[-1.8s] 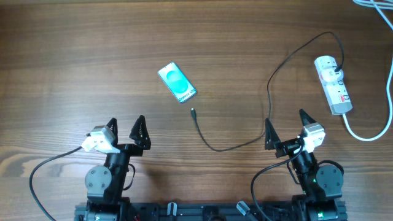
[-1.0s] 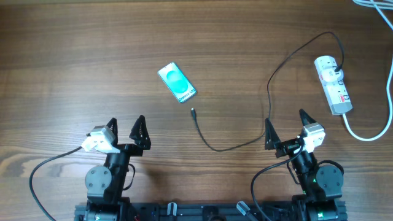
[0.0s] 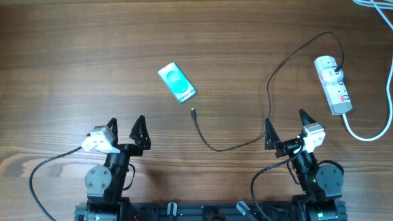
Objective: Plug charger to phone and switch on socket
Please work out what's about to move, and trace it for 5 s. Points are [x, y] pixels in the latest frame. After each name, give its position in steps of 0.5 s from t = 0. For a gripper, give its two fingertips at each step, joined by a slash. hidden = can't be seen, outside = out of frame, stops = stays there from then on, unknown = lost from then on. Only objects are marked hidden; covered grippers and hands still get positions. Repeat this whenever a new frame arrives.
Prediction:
robot's left gripper: [115, 119]/[141, 116] [115, 119]/[141, 116] [115, 119]/[141, 116] [115, 119]/[141, 116] [114, 119]/[141, 116] [113, 119]/[139, 115] [110, 120]/[136, 115] [109, 93]/[139, 82] [155, 87]/[155, 87] [168, 93]/[168, 93] [174, 98]/[175, 97]

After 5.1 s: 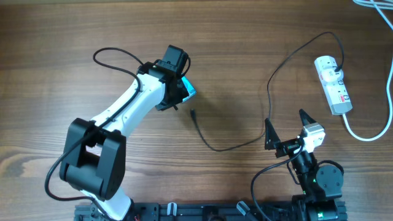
phone with turquoise screen: [177, 82] [177, 82] [177, 82] [177, 82] [177, 82] [176, 83] [174, 84] [174, 84] [173, 84] [168, 94] [166, 101]
robot's left gripper: [173, 100]/[174, 99] [165, 94]/[171, 91] [152, 79]/[176, 62] [157, 87]/[180, 72] [162, 90]/[185, 76] [163, 91]/[186, 78] [161, 96]/[184, 84] [160, 92]/[184, 79] [163, 89]/[178, 81] [161, 104]/[175, 96] [161, 107]/[179, 97]

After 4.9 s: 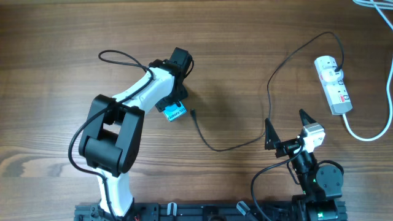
robot's left gripper: [162, 106]/[176, 98] [161, 105]/[185, 93] stops

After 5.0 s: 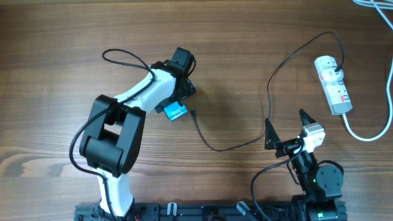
phone with turquoise screen: [167, 101] [169, 100] [170, 99] [172, 99] [172, 99] [173, 99] [179, 98] [188, 99] [191, 101] [194, 104] [196, 106]
robot's left gripper: [162, 105]/[185, 93] [162, 105]/[185, 93] [163, 104]/[183, 94] [163, 103]/[186, 92] [165, 102]/[182, 93] [167, 101]/[182, 94] [173, 99]/[189, 92] [183, 102]/[196, 94] [187, 106]/[200, 98] [194, 110]/[207, 102] [197, 112]/[211, 104]
robot's right gripper: [267, 119]/[298, 110] [267, 119]/[299, 110] [267, 119]/[298, 110] [267, 119]/[298, 110] [267, 119]/[298, 110] [267, 119]/[299, 110] [252, 129]/[278, 113] [249, 77]/[274, 67] [226, 102]/[242, 100] [195, 122]/[209, 116] [200, 116]/[206, 115]

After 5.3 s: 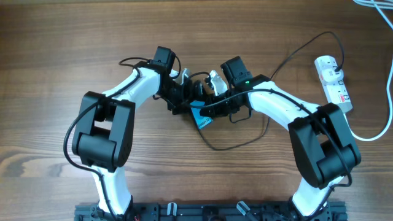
phone with turquoise screen: [198, 108] [220, 103] [234, 107] [236, 108] [236, 108] [226, 104] [213, 97] [196, 88] [195, 58] [200, 55] [200, 55]
robot's left gripper: [194, 111]/[211, 101] [191, 108]/[210, 96] [178, 108]/[198, 93] [173, 106]/[194, 91] [173, 106]/[194, 91] [173, 106]/[194, 91] [173, 101]/[194, 87] [191, 81]/[201, 74] [172, 51]/[176, 44] [196, 47]/[196, 46] [208, 49]/[208, 48]
robot's right gripper: [201, 113]/[202, 113] [220, 114]/[221, 114] [237, 114]/[238, 114] [238, 117]/[239, 117] [235, 116]/[239, 115] [233, 116]/[233, 116] [216, 110]/[217, 110] [202, 100]/[202, 100] [201, 70]/[201, 70] [204, 68]/[204, 68] [204, 68]/[204, 68]

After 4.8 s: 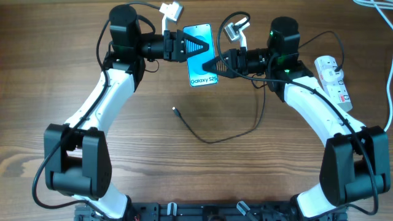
phone with turquoise screen: [200, 55] [200, 55] [193, 54] [190, 53] [190, 50] [191, 48] [192, 55] [192, 75] [192, 95] [209, 118] [227, 133]
robot's left gripper: [207, 49]/[208, 48] [208, 49]/[208, 47] [207, 46]/[207, 45] [204, 45]/[205, 43] [204, 42]/[204, 41] [199, 43]/[199, 40] [199, 42]/[199, 41] [200, 48]/[200, 48] [189, 87]/[189, 87] [217, 119]/[218, 118] [232, 131]/[233, 130]
robot's right gripper: [204, 68]/[204, 68] [204, 68]/[204, 68] [196, 67]/[196, 67] [194, 66]/[194, 66] [193, 63]/[193, 63] [195, 60]/[195, 60] [195, 59]/[196, 59] [199, 57]/[202, 65] [225, 82]/[242, 93] [248, 78]/[274, 87] [248, 71]/[274, 80]

